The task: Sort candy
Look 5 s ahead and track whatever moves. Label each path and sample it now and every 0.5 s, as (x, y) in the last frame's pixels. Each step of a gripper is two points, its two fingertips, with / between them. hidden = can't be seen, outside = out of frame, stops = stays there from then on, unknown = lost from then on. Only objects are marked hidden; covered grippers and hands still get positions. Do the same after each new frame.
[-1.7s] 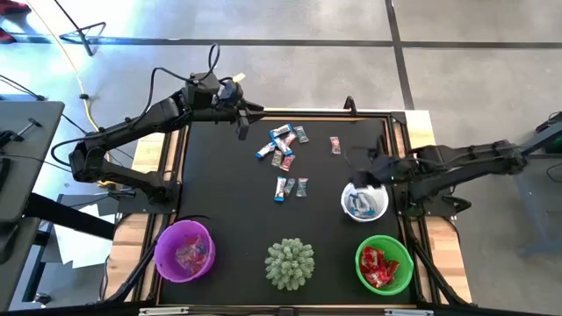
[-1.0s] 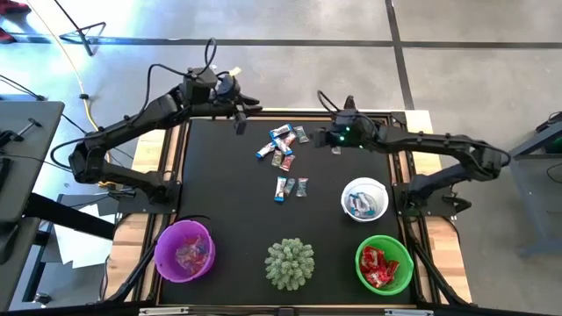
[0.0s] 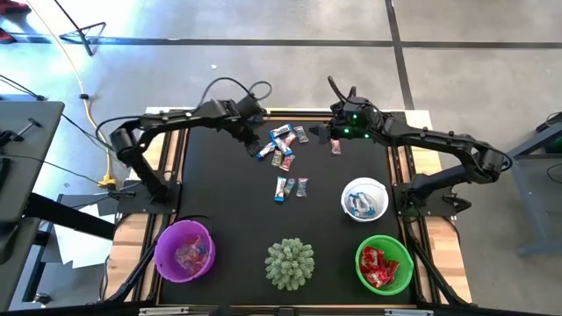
robot's left gripper: (255, 140)/(258, 144) (268, 149)/(271, 153) (277, 151)/(279, 155) (275, 149)/(279, 156) (276, 152)/(280, 158) (276, 156)/(281, 161) (278, 158)/(281, 160) (284, 157)/(284, 157) (273, 187)/(273, 187) (202, 237)/(202, 237) (180, 241)/(180, 241)
robot's right gripper: (309, 129)/(312, 127) (308, 131)/(311, 130) (307, 134)/(311, 133) (309, 137)/(312, 135) (309, 138)/(312, 136) (309, 138)/(312, 136) (309, 138)/(312, 136) (312, 134)/(315, 132) (316, 134)/(319, 132) (316, 141)/(319, 140) (314, 149)/(318, 147)

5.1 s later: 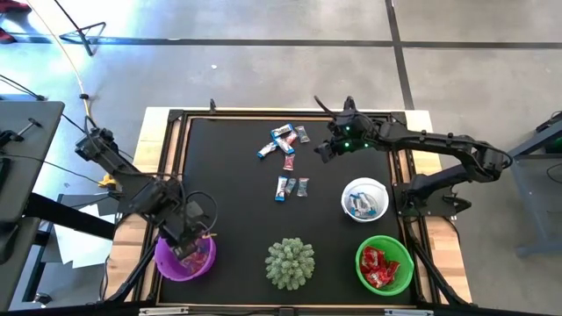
robot's left gripper: (178, 242)/(179, 243) (198, 222)/(201, 226) (248, 165)/(251, 169) (289, 162)/(291, 165) (291, 161)/(295, 167) (286, 156)/(291, 163) (286, 159)/(291, 165) (288, 161)/(291, 165) (288, 163)/(288, 164) (277, 168)/(278, 169) (237, 190)/(238, 191)

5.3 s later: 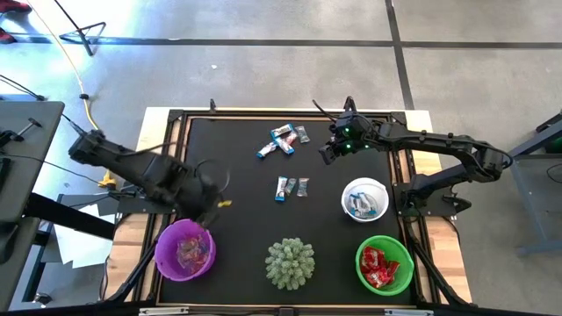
robot's left gripper: (201, 219)/(202, 220) (178, 233)/(182, 236) (206, 212)/(211, 217) (269, 166)/(272, 171) (289, 158)/(290, 164) (286, 142)/(290, 146) (287, 136)/(291, 140) stops

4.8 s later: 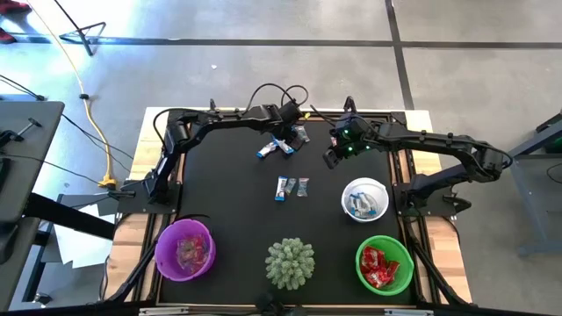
robot's left gripper: (290, 136)/(294, 139) (289, 137)/(293, 140) (288, 138)/(292, 141) (293, 137)/(297, 140) (293, 125)/(298, 127) (288, 131)/(293, 132) (286, 136)/(291, 138) (287, 140)/(291, 142) (287, 142)/(287, 142) (291, 141)/(291, 141) (291, 140)/(295, 143)

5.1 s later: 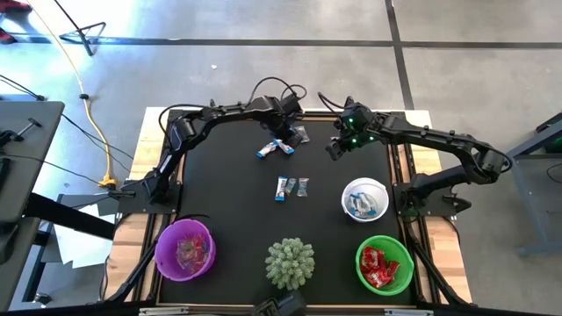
robot's left gripper: (286, 140)/(291, 143) (288, 138)/(293, 141) (288, 138)/(293, 142) (290, 141)/(295, 144) (280, 145)/(284, 150) (278, 131)/(282, 137) (282, 130)/(287, 135) (285, 129)/(290, 134) (276, 127)/(280, 133) (269, 112)/(272, 119) (267, 109)/(271, 116)
robot's right gripper: (326, 149)/(329, 146) (326, 149)/(329, 146) (326, 149)/(329, 146) (314, 148)/(317, 145) (304, 143)/(308, 141) (308, 138)/(312, 136) (304, 137)/(308, 134) (299, 140)/(303, 138) (291, 135)/(295, 133) (289, 136)/(294, 135) (294, 141)/(294, 141)

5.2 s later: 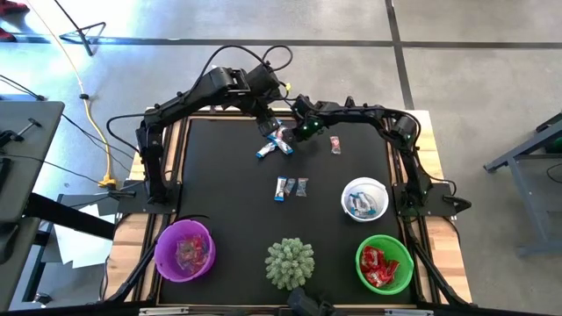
robot's left gripper: (267, 110)/(271, 116) (260, 115)/(264, 121) (284, 103)/(288, 110) (311, 83)/(315, 90) (318, 83)/(322, 89) (321, 89)/(325, 95) (320, 90)/(325, 96) (324, 95)/(327, 99) (323, 95)/(323, 96) (299, 104)/(299, 104) (241, 170)/(242, 170)
robot's right gripper: (292, 143)/(293, 143) (292, 135)/(292, 135) (309, 116)/(309, 116) (330, 101)/(330, 101) (330, 100)/(330, 100) (325, 104)/(325, 104) (323, 103)/(323, 103) (322, 102)/(322, 102) (325, 107)/(329, 101) (345, 113)/(352, 104) (352, 122)/(359, 113)

